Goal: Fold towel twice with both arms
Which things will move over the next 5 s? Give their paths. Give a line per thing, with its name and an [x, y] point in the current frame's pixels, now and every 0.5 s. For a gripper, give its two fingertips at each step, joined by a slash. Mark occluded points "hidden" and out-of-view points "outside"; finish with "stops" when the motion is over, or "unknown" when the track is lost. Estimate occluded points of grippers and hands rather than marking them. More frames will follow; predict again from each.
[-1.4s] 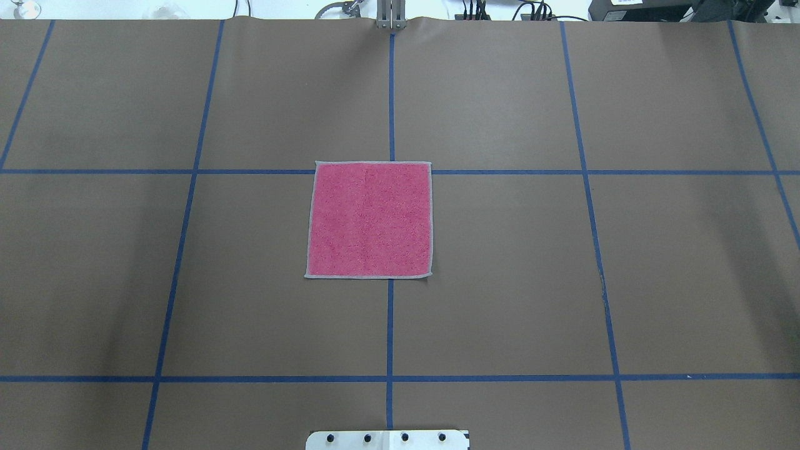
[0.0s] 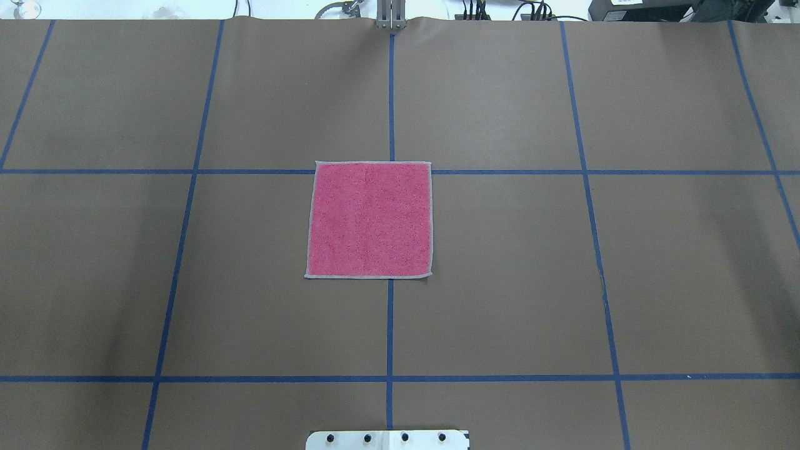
robot's left gripper: outside outside outside outside outside outside [44, 194]/[88, 177] [156, 216]/[200, 193] [198, 229]/[242, 208] stops
robot's right gripper: outside outside outside [765, 168]/outside [656, 154]/[699, 171] [546, 163]/[588, 186] [465, 205]/[506, 231] [430, 243]/[470, 269] [408, 253]/[446, 281] [407, 256]/[442, 282] [409, 258]/[439, 281]

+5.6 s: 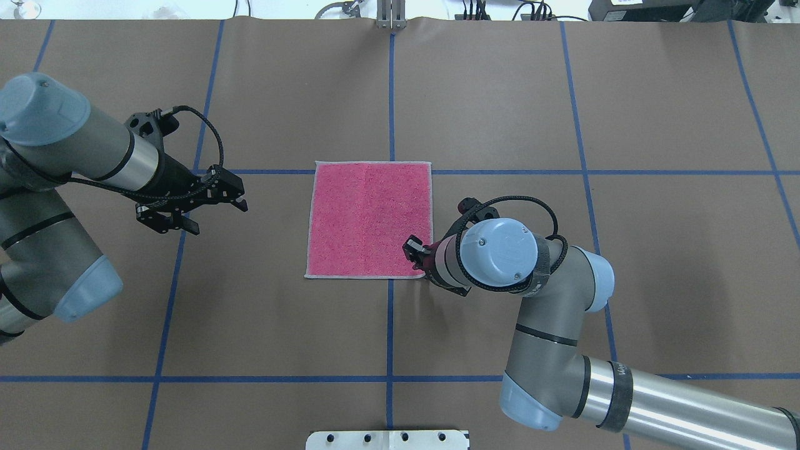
pink and grey towel: [371, 220] [372, 219] [373, 220] [383, 231] [386, 234] stops
robot's left gripper: [200, 230]/[244, 209] [202, 230]/[246, 207] [236, 230]/[278, 202] [259, 246]/[300, 219] [274, 266]/[314, 240] [289, 284]/[328, 259] [304, 286]/[337, 264] [308, 289]/[338, 270] [310, 293]/[338, 275] stops
robot's right gripper: [418, 266]/[427, 273] [424, 268]/[425, 269] [432, 269]/[432, 269] [435, 285]/[435, 285] [437, 287]/[438, 288] [443, 285]/[443, 285] stops

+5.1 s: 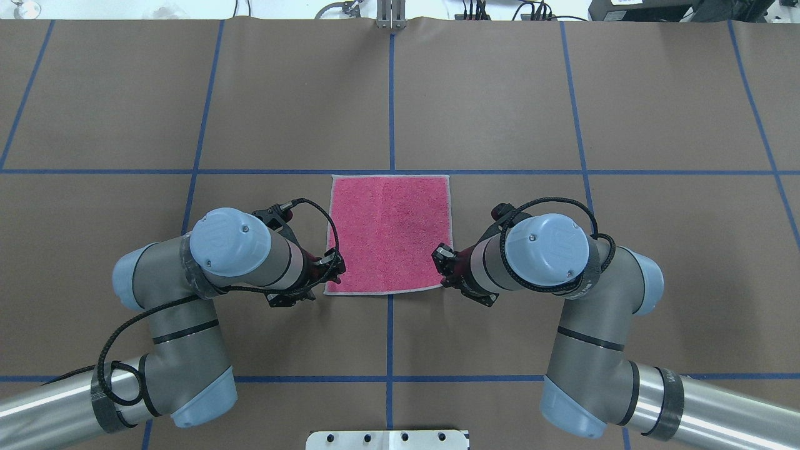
robot's left gripper: [314, 295]/[337, 280] [315, 296]/[336, 283] [317, 296]/[334, 285] [318, 297]/[335, 286] [319, 298]/[335, 288] [320, 297]/[332, 289] [330, 292]/[330, 292] [336, 290]/[336, 290] [345, 275]/[345, 275] stops

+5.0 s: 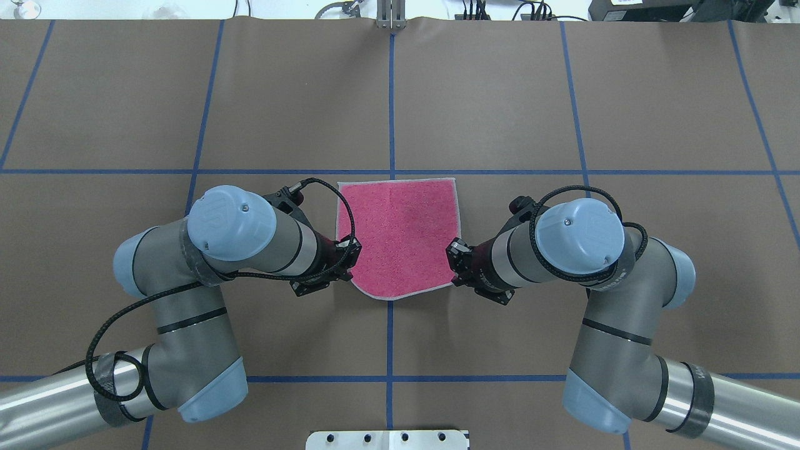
pink and grey towel: [399, 236] [401, 236] [404, 235] [404, 227] [404, 219] [403, 214] stops
robot's left gripper: [348, 275]/[348, 275] [348, 277]/[348, 277] [350, 250]/[350, 250] [356, 200]/[356, 200] [341, 187]/[341, 187] [338, 184]/[338, 184] [340, 182]/[340, 182] [343, 180]/[343, 180] [341, 176]/[341, 175] [331, 183]/[349, 164] [329, 174]/[353, 146]
robot's right gripper: [457, 279]/[457, 279] [454, 290]/[454, 291] [462, 262]/[462, 263] [453, 218]/[453, 218] [450, 198]/[450, 198] [450, 188]/[450, 188] [453, 188]/[453, 188] [455, 189]/[455, 189] [458, 190]/[458, 190] [448, 181]/[465, 197] [450, 195]/[467, 212]

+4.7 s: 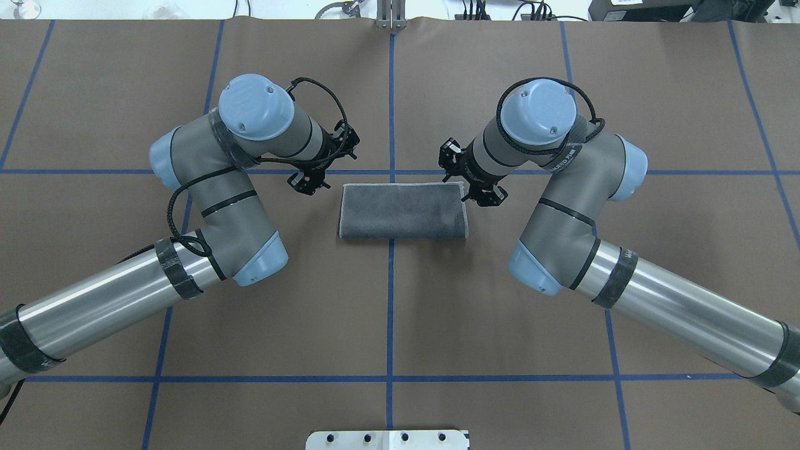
pink and grey towel: [404, 211] [404, 211] [404, 211] [404, 211] [404, 211] [404, 211] [403, 212] [403, 220] [401, 261] [399, 281] [399, 281]
robot's left gripper: [327, 181]/[351, 154] [330, 172]/[354, 144] [330, 172]/[354, 144] [330, 172]/[355, 144] [330, 172]/[354, 144] [331, 172]/[355, 144] [331, 171]/[356, 143] [333, 170]/[358, 142] [339, 171]/[364, 142] [345, 180]/[369, 149] [341, 223]/[364, 197]
robot's right gripper: [447, 182]/[465, 199] [451, 215]/[465, 232] [452, 225]/[464, 243] [455, 216]/[466, 236] [452, 223]/[463, 244] [454, 230]/[460, 242] [459, 237]/[459, 237] [448, 254]/[448, 255] [415, 322]/[415, 322] [401, 305]/[419, 333] [440, 215]/[466, 256]

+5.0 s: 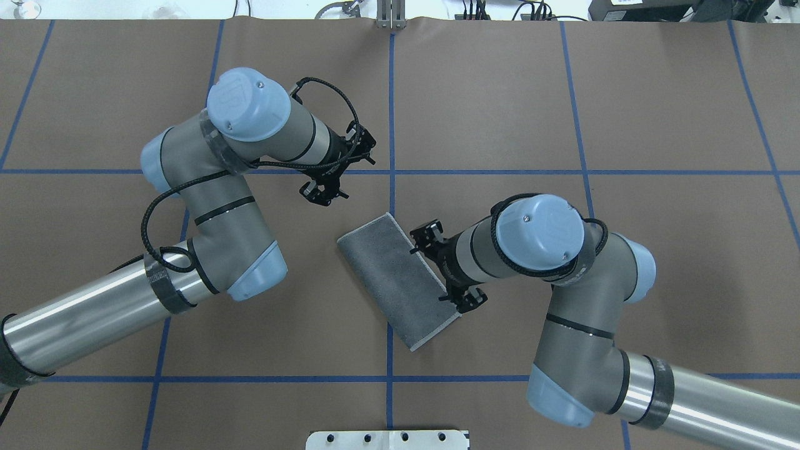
pink and grey towel: [399, 281] [399, 281] [399, 281] [400, 279] [395, 252] [388, 217] stops
robot's left gripper: [341, 224]/[364, 198] [341, 257]/[360, 238] [344, 261]/[358, 246] [353, 248]/[354, 248] [361, 205]/[361, 205] [375, 162]/[377, 159] [355, 170]/[379, 143] [341, 214]/[362, 190] [349, 260]/[368, 240] [353, 269]/[371, 251] [365, 260]/[365, 259]
robot's right gripper: [441, 214]/[466, 255] [456, 198]/[480, 239] [458, 198]/[482, 239] [459, 198]/[483, 239] [461, 193]/[486, 234] [466, 187]/[490, 227] [469, 181]/[493, 222] stops

